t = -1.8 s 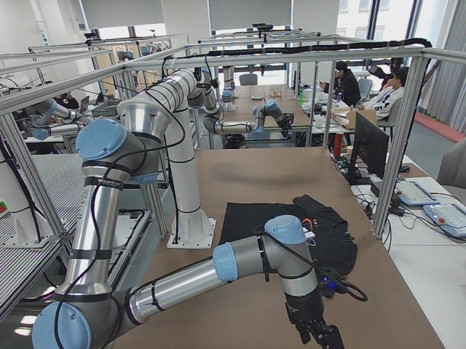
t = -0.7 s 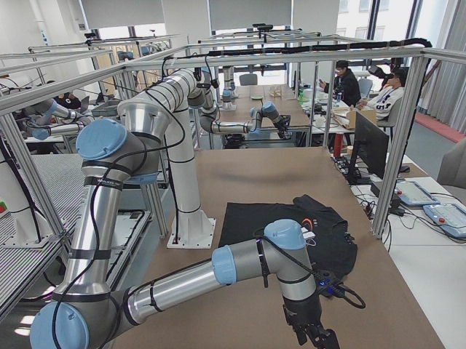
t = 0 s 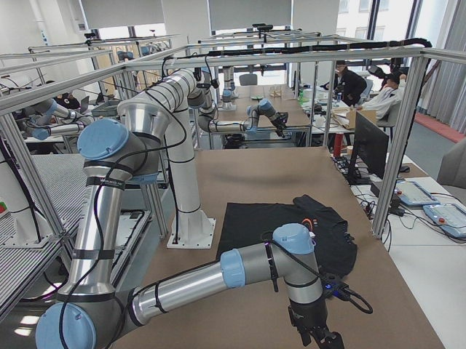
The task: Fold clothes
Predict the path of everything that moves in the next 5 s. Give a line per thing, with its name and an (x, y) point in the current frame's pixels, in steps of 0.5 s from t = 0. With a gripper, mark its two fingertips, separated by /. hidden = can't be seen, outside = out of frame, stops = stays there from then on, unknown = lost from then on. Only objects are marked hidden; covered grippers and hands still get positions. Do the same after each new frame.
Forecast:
left gripper: (280, 137)/(285, 135) (293, 150)/(297, 147) (305, 164)/(309, 158) (313, 172)/(316, 165) (316, 176)/(320, 168) (320, 179)/(323, 172) stops
right gripper: outside outside (372, 342)/(380, 336) (364, 334)/(371, 328) (351, 319)/(357, 314) (338, 305)/(343, 301) (333, 301)/(337, 298) (330, 300)/(334, 297) (328, 298)/(331, 297) (327, 283)/(330, 281) (326, 266)/(329, 264)

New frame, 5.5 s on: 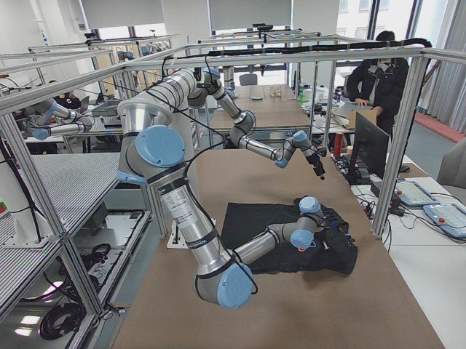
left gripper: (323, 180)/(325, 173) (323, 181)/(325, 174) (323, 182)/(325, 175) (322, 183)/(324, 176) (321, 185)/(323, 178) (315, 189)/(318, 182) (309, 193)/(313, 187) (304, 197)/(309, 191) (304, 198)/(308, 193) (305, 199)/(308, 195) (307, 200)/(310, 198)
right gripper: (325, 249)/(328, 248) (326, 243)/(328, 242) (326, 238)/(329, 237) (329, 243)/(332, 240) (331, 247)/(335, 244) (331, 249)/(336, 246) (331, 251)/(336, 247) stops

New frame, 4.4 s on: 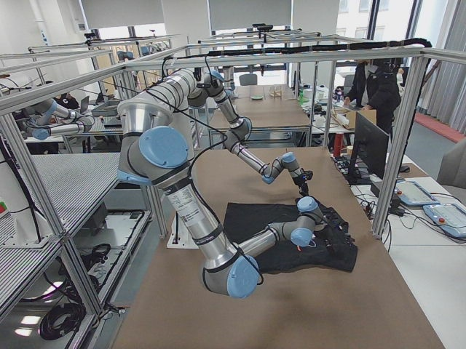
left gripper: (304, 198)/(308, 195) (307, 200)/(310, 197) (309, 201)/(312, 200) (317, 207)/(319, 205) (320, 209)/(322, 208) (303, 196)/(305, 196) (281, 188)/(283, 187) (268, 185)/(270, 184) (264, 184)/(266, 183) stops
right gripper: (330, 252)/(336, 249) (330, 253)/(336, 249) (330, 254)/(336, 250) (330, 254)/(336, 250) (325, 252)/(331, 249) (302, 245)/(308, 242) (273, 253)/(280, 251) (241, 263)/(248, 262) (226, 269)/(233, 267) (221, 271)/(227, 269) (216, 274)/(222, 272)

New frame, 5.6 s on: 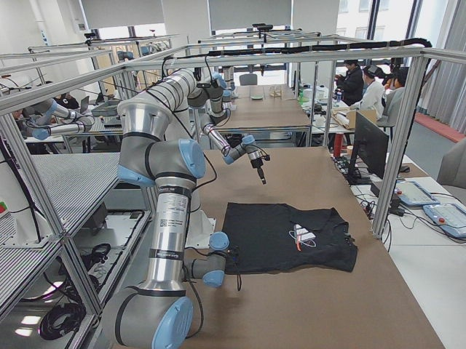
black printed T-shirt: (285, 239) (285, 239) (285, 239) (285, 239) (285, 239) (285, 239) (277, 236) (267, 233) (263, 234) (265, 235) (274, 237)
left gripper: (263, 184)/(265, 183) (252, 190)/(254, 189) (240, 198)/(242, 196) (232, 203)/(234, 202) (231, 203)/(233, 202) (230, 200)/(232, 200) (227, 192)/(229, 192) (223, 182)/(226, 182) (228, 177)/(230, 177) (242, 175)/(244, 175) (267, 176)/(269, 176)
right gripper: (217, 273)/(221, 272) (217, 272)/(220, 271) (218, 271)/(220, 271) (218, 270)/(221, 270) (218, 269)/(221, 268) (218, 265)/(221, 265) (215, 242)/(217, 242) (210, 213)/(213, 213) (221, 214)/(223, 214) (238, 221)/(240, 221) (260, 230)/(262, 230)

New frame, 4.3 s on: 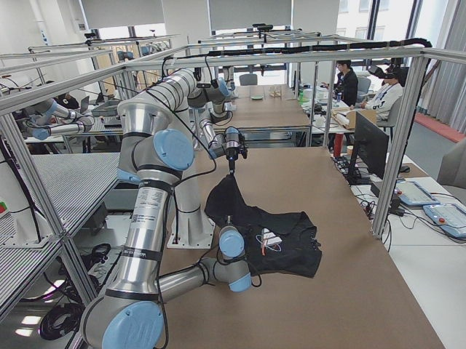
black printed T-shirt: (261, 234) (270, 236) (279, 238) (283, 239) (286, 242) (288, 243) (289, 245) stops
left gripper: (231, 174)/(233, 174) (256, 176)/(258, 175) (280, 177)/(282, 176) (287, 182)/(289, 181) (294, 185)/(296, 185) (297, 187)/(300, 186) (300, 189)/(304, 187) (303, 190)/(307, 187) stops
right gripper: (228, 217)/(230, 217) (250, 226)/(252, 226) (272, 235)/(274, 235) (290, 234)/(292, 234) (304, 240)/(306, 240) (308, 242)/(312, 243) (309, 241)/(315, 244) (309, 241)/(318, 246) (307, 242)/(320, 247) (293, 252)/(304, 256) (277, 264)/(286, 265)

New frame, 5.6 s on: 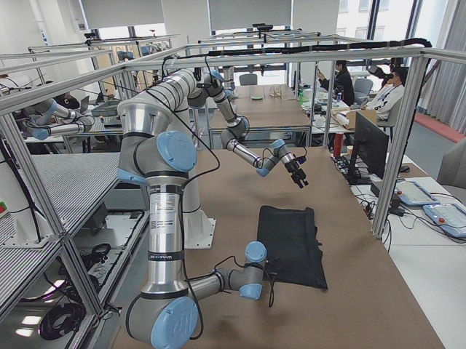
black printed T-shirt: (290, 246) (290, 246) (282, 246) (268, 244) (262, 244) stops
left gripper: (301, 188)/(308, 184) (301, 189)/(307, 184) (301, 188)/(308, 184) (303, 187)/(308, 183) (301, 187)/(306, 183) (297, 188)/(303, 183) (285, 194)/(290, 190) (273, 200)/(278, 197) (263, 206)/(267, 203) (266, 206)/(269, 204) (269, 207)/(271, 205)
right gripper: (258, 277)/(264, 276) (258, 277)/(262, 276) (245, 268)/(248, 267) (223, 253)/(226, 253) (220, 249)/(224, 248) (227, 249)/(233, 249) (237, 255)/(243, 254) (247, 260)/(253, 259) (256, 265)/(262, 263) stops

